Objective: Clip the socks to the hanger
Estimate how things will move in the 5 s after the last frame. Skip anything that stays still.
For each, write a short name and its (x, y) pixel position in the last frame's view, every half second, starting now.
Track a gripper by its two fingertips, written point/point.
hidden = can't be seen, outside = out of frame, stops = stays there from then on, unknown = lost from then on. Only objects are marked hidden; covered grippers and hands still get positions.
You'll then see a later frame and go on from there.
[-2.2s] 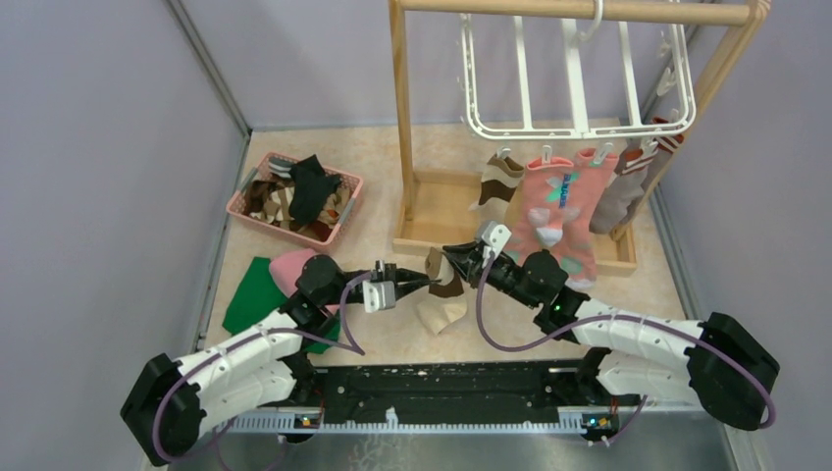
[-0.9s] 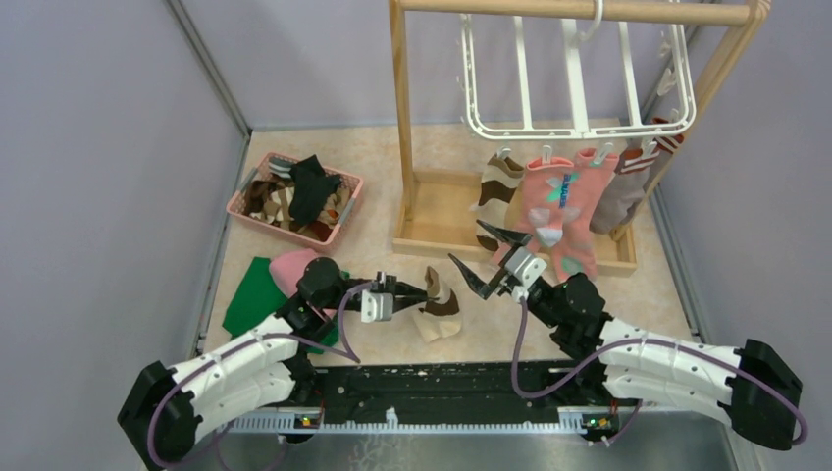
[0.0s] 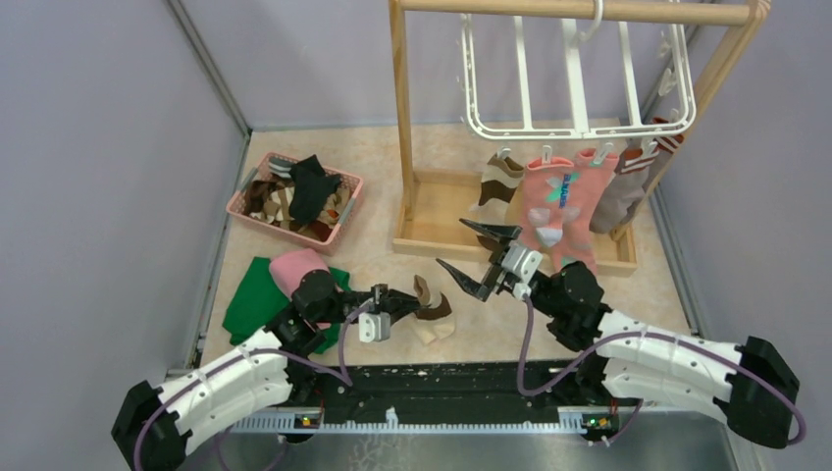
brown and cream striped sock: (433, 311) (446, 295) (429, 299) (423, 307) (424, 311) (444, 313) (443, 288) (444, 288) (438, 288) (428, 279) (418, 254)
robot's left gripper: (431, 304)/(431, 304) (447, 276)/(447, 276) (431, 295)/(431, 295) (430, 298)/(430, 298) (430, 299)/(430, 299) (434, 278)/(430, 321) (423, 246)/(437, 294) (426, 240)/(440, 276) (431, 247)/(438, 268) (434, 257)/(434, 257) (410, 230)/(410, 230)
robot's right gripper: (437, 256)/(459, 219) (450, 282)/(468, 243) (447, 299)/(463, 255) (435, 308)/(445, 265) (438, 295)/(440, 283) (447, 283)/(447, 281) (445, 256)/(445, 254) (440, 253)/(440, 251) (439, 253)/(439, 252) (439, 257)/(443, 244) (459, 243)/(485, 210)

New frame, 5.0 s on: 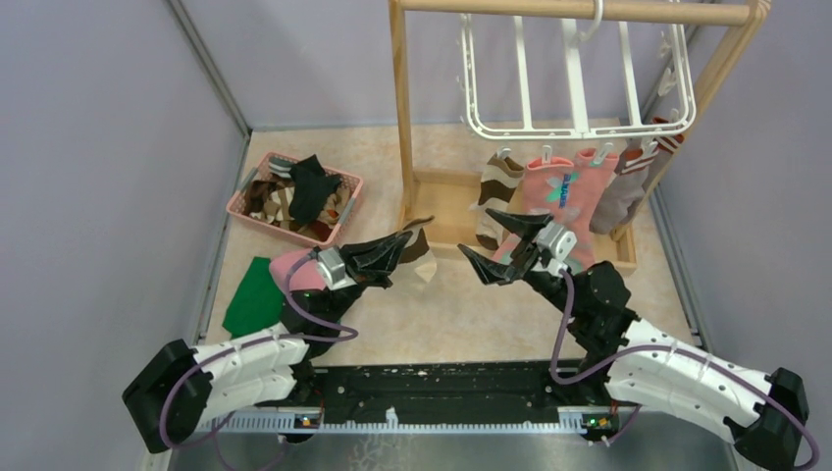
brown and cream striped sock: (417, 252) (411, 259) (391, 246) (382, 248) (386, 251) (391, 256) (394, 261) stops
brown and cream striped sock: (495, 200) (495, 200) (495, 200) (496, 200) (502, 201) (505, 202) (503, 203) (502, 204) (501, 204) (496, 199) (484, 188)
robot's left gripper: (411, 230)/(411, 230) (402, 227)/(402, 227) (382, 229)/(382, 229) (379, 231)/(379, 231) (380, 231)/(380, 231) (386, 233)/(386, 233) (390, 234)/(390, 234) stops
robot's right gripper: (459, 241)/(485, 209) (430, 220)/(458, 195) (413, 173)/(445, 161) (429, 163)/(464, 156) (460, 155)/(497, 151) (503, 157)/(542, 156) (565, 151)/(604, 159) (602, 151)/(632, 157) (566, 140)/(577, 153) (586, 122)/(588, 136) (562, 118)/(562, 121)

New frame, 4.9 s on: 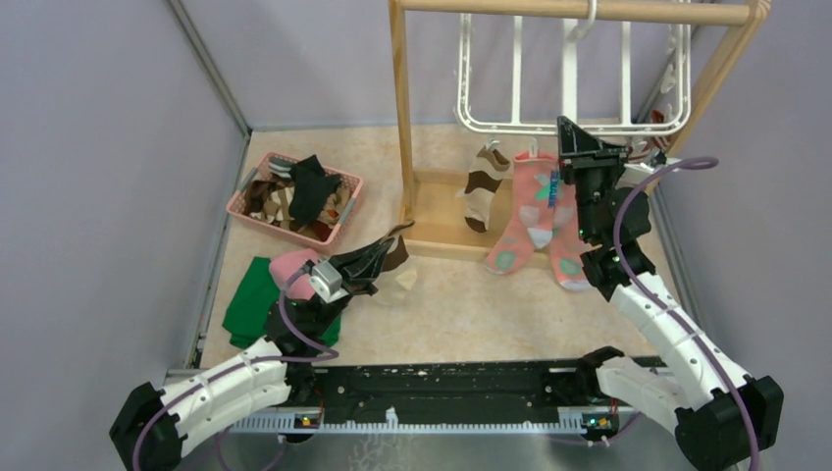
white clip hanger: (573, 66) (573, 66) (531, 68) (527, 70) (521, 67) (522, 67) (522, 68) (519, 70) (521, 70) (524, 68) (545, 70)
brown and cream striped sock: (484, 187) (486, 194) (468, 190) (462, 203) (455, 202) (438, 180) (437, 190) (433, 189) (439, 188) (442, 187) (472, 197)
pink patterned sock: (526, 215) (523, 213) (512, 208) (506, 212) (496, 211) (476, 211) (474, 212) (471, 211) (471, 211) (476, 210) (502, 215)
pink patterned sock: (569, 219) (563, 216) (556, 210) (550, 209) (541, 211) (522, 216) (518, 221) (517, 219) (516, 219) (520, 219) (545, 220)
grey sock with red-striped cuff: (621, 183) (614, 185) (598, 151) (593, 164) (586, 187) (584, 182) (579, 188) (566, 196) (570, 193) (573, 189) (596, 185)
grey sock with red-striped cuff: (647, 160) (651, 164) (617, 123) (611, 144) (611, 167) (603, 162) (602, 168) (589, 174) (596, 175) (597, 164) (619, 159)
robot's right gripper: (562, 118)/(562, 123) (563, 116)/(562, 118) (538, 107)/(537, 110) (571, 109)/(573, 118) (540, 172)/(559, 159) (442, 189)/(465, 155) (390, 117)/(418, 88) (381, 113)/(408, 88) (391, 124)/(417, 100) (412, 129)/(438, 107) (460, 144)/(489, 123)

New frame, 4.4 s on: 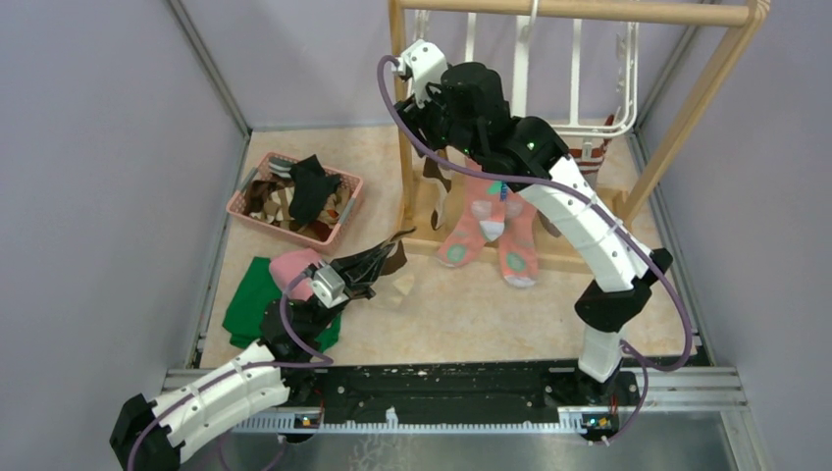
brown and cream striped sock: (395, 269) (400, 270) (404, 270) (407, 270) (408, 268) (408, 267) (409, 267) (412, 268) (417, 266) (422, 265) (427, 262)
white clip hanger: (521, 68) (542, 70) (563, 72) (576, 72) (576, 72) (573, 72) (561, 78) (560, 82) (559, 81) (561, 79) (567, 76)
brown and cream striped sock: (438, 186) (468, 195) (498, 205) (515, 212) (511, 212) (507, 205) (518, 212) (538, 221) (543, 224) (541, 222) (522, 213)
pink patterned sock: (473, 210) (499, 214) (525, 218) (542, 221) (543, 220) (539, 220) (545, 223) (560, 228) (564, 232) (562, 232) (547, 223)
pink patterned sock: (517, 219) (542, 220) (566, 222) (581, 223) (581, 223) (581, 222) (582, 221) (587, 219) stops
grey sock with red-striped cuff: (571, 190) (593, 185) (615, 181) (629, 179) (629, 180) (629, 175) (627, 155) (632, 148) (633, 145) (632, 149) (627, 166)
grey sock with red-striped cuff: (594, 165) (616, 159) (639, 153) (653, 150) (652, 152) (650, 149) (643, 130) (643, 125) (641, 123) (641, 127) (646, 141)
robot's left gripper: (394, 241)/(394, 241) (400, 243)/(400, 243) (408, 242)/(408, 242) (410, 241)/(410, 241) (408, 240)/(408, 240) (407, 239)/(407, 239) (407, 239)/(407, 239) (415, 238)/(415, 238) (422, 238)/(422, 238) (427, 237)/(427, 237) (437, 231)/(437, 231)
robot's right gripper: (407, 128)/(433, 106) (451, 143)/(479, 122) (496, 143)/(535, 124) (483, 142)/(524, 119) (449, 99)/(483, 82) (466, 93)/(479, 87) (475, 115)/(486, 106) (505, 134)/(522, 119) (533, 155)/(569, 128) (581, 167)/(623, 149) (522, 207)/(546, 187)

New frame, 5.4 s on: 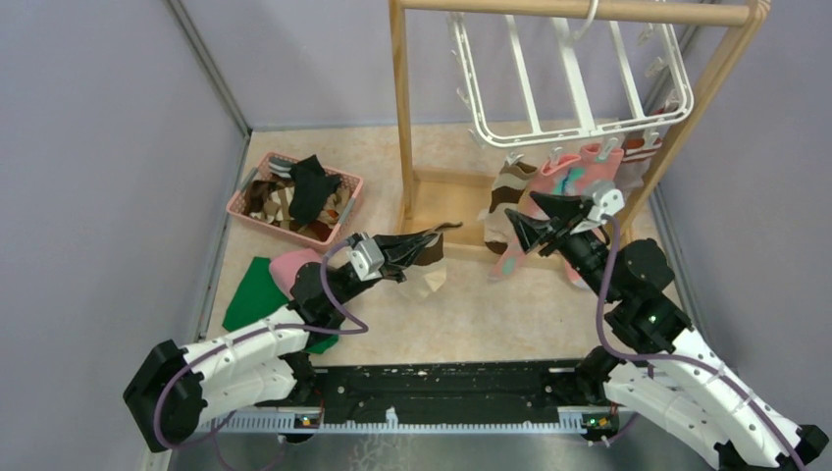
brown and cream striped sock: (430, 260) (428, 258) (426, 259) (425, 261) (426, 263) (427, 266) (430, 269) (435, 273) (443, 275) (448, 275) (462, 267)
white clip hanger: (572, 73) (574, 70) (575, 69) (574, 71) (570, 75) (562, 79) stops
brown and cream striped sock: (507, 207) (496, 201) (494, 200) (501, 205) (523, 218) (559, 220) (564, 222) (574, 218) (580, 223) (593, 215) (573, 223)
pink patterned sock: (536, 217) (531, 213) (532, 212) (550, 211) (585, 213) (598, 214) (608, 199) (618, 182) (627, 169) (609, 161) (593, 198)
pink patterned sock: (586, 215) (583, 214) (583, 213) (590, 212) (603, 212) (617, 203) (628, 185) (637, 166) (645, 153) (635, 149) (616, 174)
grey sock with red-striped cuff: (624, 180) (626, 186) (624, 188) (629, 184) (640, 170) (640, 148) (633, 121) (628, 103) (615, 106) (602, 105) (620, 124)
grey sock with red-striped cuff: (650, 152) (647, 164) (647, 165) (650, 160) (656, 144) (651, 118) (644, 101) (638, 85) (628, 83) (618, 87) (633, 103)
robot's left gripper: (437, 232)/(437, 232) (434, 231)/(434, 231) (432, 232)/(432, 232) (432, 234)/(432, 234) (435, 236)/(435, 236) (437, 237)/(437, 237) (438, 240)/(438, 240) (449, 246)/(449, 246) (461, 248)/(461, 248) (466, 249)/(466, 249) (475, 244)/(475, 244)
robot's right gripper: (507, 206)/(530, 191) (533, 188)/(567, 181) (514, 185)/(547, 186) (558, 184)/(560, 185) (611, 189)/(613, 190) (644, 182)/(646, 183) (651, 153)/(653, 154) (661, 140)/(664, 142) (664, 121)/(667, 123) (640, 117)/(658, 127) (639, 148)/(674, 162)

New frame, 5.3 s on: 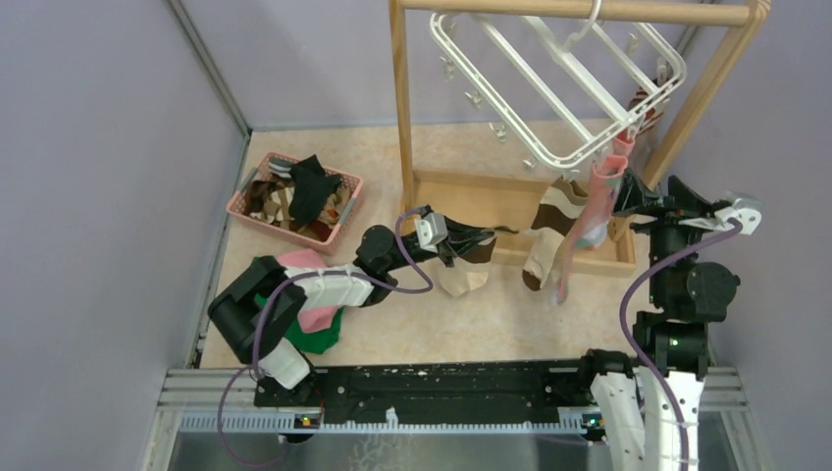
brown and cream striped sock: (471, 261) (486, 259) (490, 260) (480, 286) (450, 303) (435, 298) (425, 291) (422, 290) stops
brown and cream striped sock: (553, 233) (515, 209) (511, 207) (514, 207) (522, 212) stops
pink patterned sock: (586, 228) (547, 219) (545, 217) (546, 217) (552, 217) stops
pink patterned sock: (605, 193) (596, 187) (588, 195) stops
grey sock with red-striped cuff: (637, 139) (626, 158) (624, 173) stops
grey sock with red-striped cuff: (647, 115) (642, 140) (645, 148) (651, 135) stops
robot's left gripper: (494, 232)/(494, 232) (514, 230)/(514, 230) (514, 233)/(514, 233) (494, 272)/(494, 272) (465, 284)/(465, 284) (445, 274)/(445, 274) (433, 265)/(433, 265) (429, 263)/(429, 263) stops
robot's right gripper: (629, 166)/(670, 174) (574, 191)/(612, 181) (528, 207)/(552, 183) (509, 222)/(534, 195) (507, 238)/(533, 208) (450, 253)/(479, 219) (471, 203)/(513, 180) (465, 176)/(506, 159) (463, 162)/(504, 148) (457, 161)/(500, 147) (461, 157)/(506, 144)

